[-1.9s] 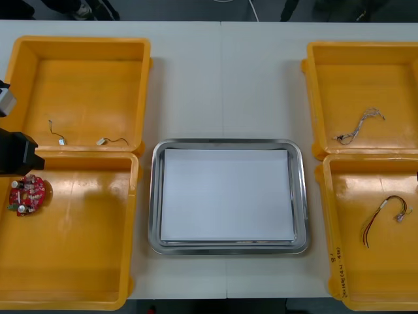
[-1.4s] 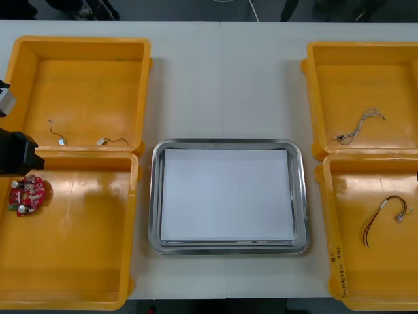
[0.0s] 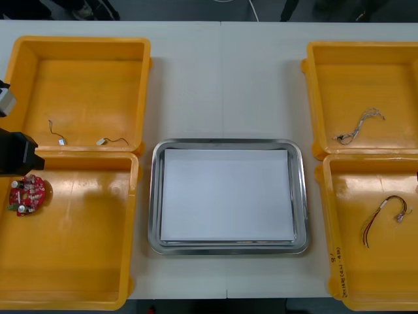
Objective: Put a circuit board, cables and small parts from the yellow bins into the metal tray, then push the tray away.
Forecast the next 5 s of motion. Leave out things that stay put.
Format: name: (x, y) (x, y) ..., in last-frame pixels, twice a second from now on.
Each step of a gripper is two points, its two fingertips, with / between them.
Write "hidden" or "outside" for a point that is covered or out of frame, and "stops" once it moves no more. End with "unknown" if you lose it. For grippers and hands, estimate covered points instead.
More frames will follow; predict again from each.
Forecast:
robot's left gripper: (44, 166)/(19, 166) (44, 166)/(19, 166) (44, 166)/(19, 166) (44, 166)/(19, 166) (44, 166)/(19, 166) (44, 175)/(18, 175) (44, 175)/(18, 175) (40, 180)/(15, 181) (34, 198)/(9, 196) (38, 195)/(14, 195) (34, 199)/(13, 195)
robot's right gripper: (414, 179)/outside (414, 179)/outside (414, 179)/outside (414, 179)/outside (414, 179)/outside (414, 179)/outside (415, 177)/outside (413, 176)/outside (393, 176)/(415, 187) (390, 181)/(409, 195) (381, 183)/(398, 198)

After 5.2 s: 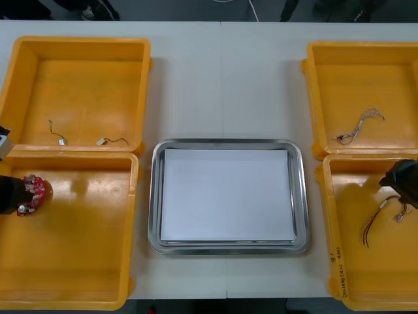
red circuit board: (27, 195) (27, 195) (27, 195) (27, 195) (28, 195) (30, 194) (33, 196) (42, 201) (61, 210) (77, 219) (83, 223)
multicolored cable harness: (385, 215) (385, 215) (385, 215) (385, 215) (384, 214) (382, 212) (385, 208) (406, 207) (417, 215) (416, 207) (408, 194)
robot's left gripper: (34, 197)/(13, 193) (37, 197)/(16, 194) (37, 206)/(17, 204) (41, 208)/(21, 206) (40, 207)/(20, 204) (32, 206)/(28, 206) (35, 209)/(30, 208) (40, 213)/(36, 212) (56, 223)/(52, 221) (72, 235)/(68, 233) (70, 237)/(70, 237)
robot's right gripper: (377, 184)/(393, 198) (372, 188)/(388, 203) (372, 194)/(388, 209) (369, 194)/(385, 208) (368, 194)/(383, 208) (373, 201)/(374, 201) (380, 193)/(380, 193) (405, 191)/(406, 191) outside outside outside

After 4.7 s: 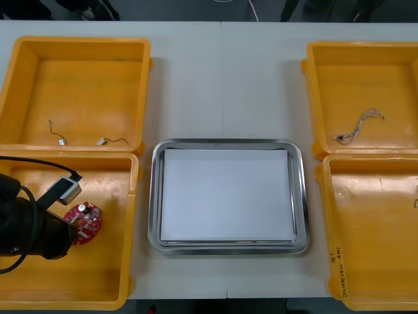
multicolored cable harness: (416, 203) (403, 188) (390, 173) (378, 166) (369, 173) stops
robot's left gripper: (72, 235)/(72, 235) (70, 238)/(70, 238) (55, 239)/(55, 239) (42, 227)/(24, 214) (40, 198)/(20, 187) (36, 189)/(16, 179) (37, 189)/(17, 178) (38, 187)/(17, 178) (51, 182)/(27, 182) (56, 189)/(32, 193) (61, 202)/(38, 209)
robot's right gripper: outside outside (386, 146)/(387, 146) (360, 154)/(361, 153) (352, 162)/(353, 162) stops

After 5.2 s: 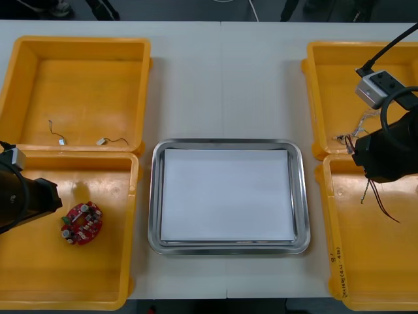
red circuit board: (82, 223) (82, 223) (82, 223) (82, 223) (81, 228) (79, 233) (70, 223) (76, 199) (104, 200) (135, 208) (162, 213)
robot's left gripper: (62, 203)/(39, 212) (67, 209)/(45, 219) (75, 211)/(54, 221) (78, 214)/(58, 224) (71, 219)/(69, 220) (71, 219)/(69, 220) (60, 212)/(57, 213) (67, 181)/(64, 182) (115, 182)/(112, 181) (145, 189)/(143, 188) (164, 193)/(162, 192)

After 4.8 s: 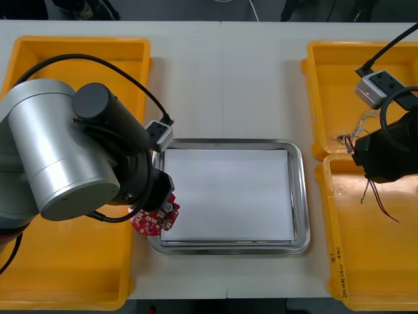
red circuit board: (154, 212) (173, 214) (181, 217) (182, 218) (184, 218) stops
multicolored cable harness: (366, 174) (366, 175) (366, 175) (366, 175) (366, 175) (365, 175) (361, 178) (347, 187) hidden hidden hidden
robot's left gripper: (155, 192)/(153, 191) (176, 194)/(174, 193) (183, 200)/(181, 199) (183, 202)/(181, 200) (186, 201)/(184, 200) (194, 207)/(176, 198) (190, 203)/(171, 194) (174, 171)/(153, 164) (138, 143)/(115, 138) (95, 124)/(71, 125) (65, 116)/(40, 120)
robot's right gripper: (352, 161)/(353, 161) (352, 161)/(353, 161) (352, 162)/(352, 162) (352, 162)/(352, 162) (352, 162)/(352, 162) (352, 162)/(352, 162) (348, 166)/(349, 166) (325, 177)/(325, 177) (289, 194)/(289, 194) (277, 200)/(277, 200) (260, 210)/(260, 209)

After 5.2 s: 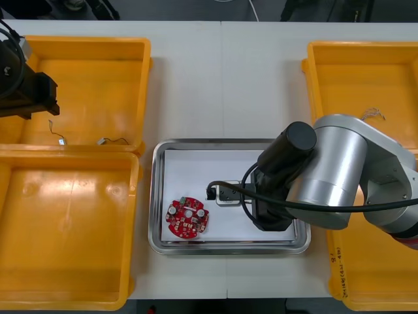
small silver part with wire: (58, 135) (58, 135) (58, 135) (59, 135) (62, 135) (63, 134) (64, 133) (64, 125) (65, 116) (68, 113) (71, 111)
robot's left gripper: (60, 113)/(36, 117) (58, 112)/(35, 117) (60, 117)/(38, 122) (67, 123)/(46, 127) (61, 124)/(60, 124) (62, 126)/(62, 126) (61, 121)/(61, 121) (60, 116)/(59, 116) (70, 96)/(70, 96) (76, 92)/(76, 92) (81, 93)/(62, 95)
robot's right gripper: (254, 205)/(254, 205) (254, 218)/(254, 217) (252, 221)/(252, 220) (249, 223)/(249, 222) (249, 231)/(248, 209) (255, 225)/(254, 203) (255, 174)/(265, 154) (272, 122)/(292, 112) (311, 92)/(333, 92) (348, 72)/(372, 77) (362, 79)/(385, 87)

